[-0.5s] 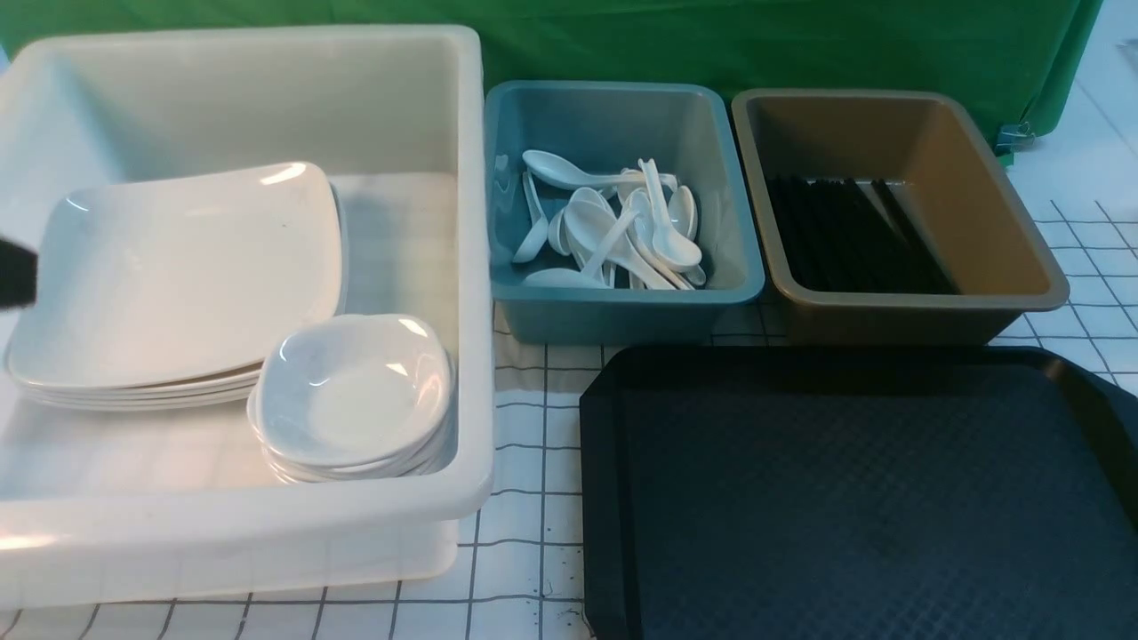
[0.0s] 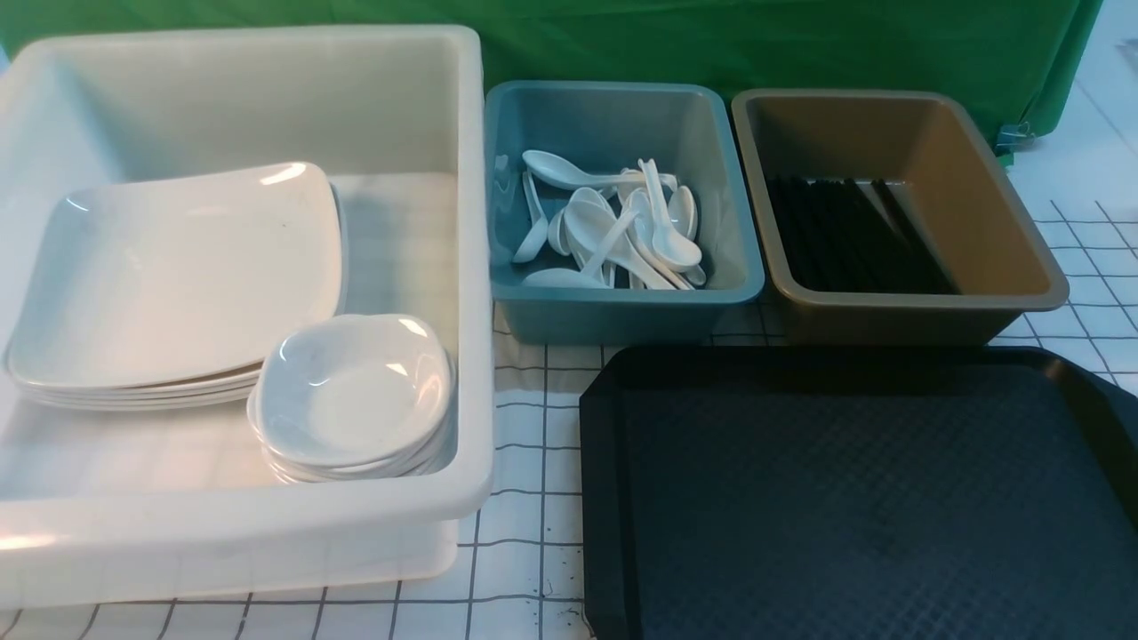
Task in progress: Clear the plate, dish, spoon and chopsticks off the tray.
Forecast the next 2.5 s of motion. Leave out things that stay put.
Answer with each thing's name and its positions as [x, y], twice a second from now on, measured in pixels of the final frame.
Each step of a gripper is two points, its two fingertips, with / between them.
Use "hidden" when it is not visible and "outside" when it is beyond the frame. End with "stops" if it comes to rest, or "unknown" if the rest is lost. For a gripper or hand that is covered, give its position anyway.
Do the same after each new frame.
robot's left gripper: outside outside outside [24, 570]/[26, 570] stops

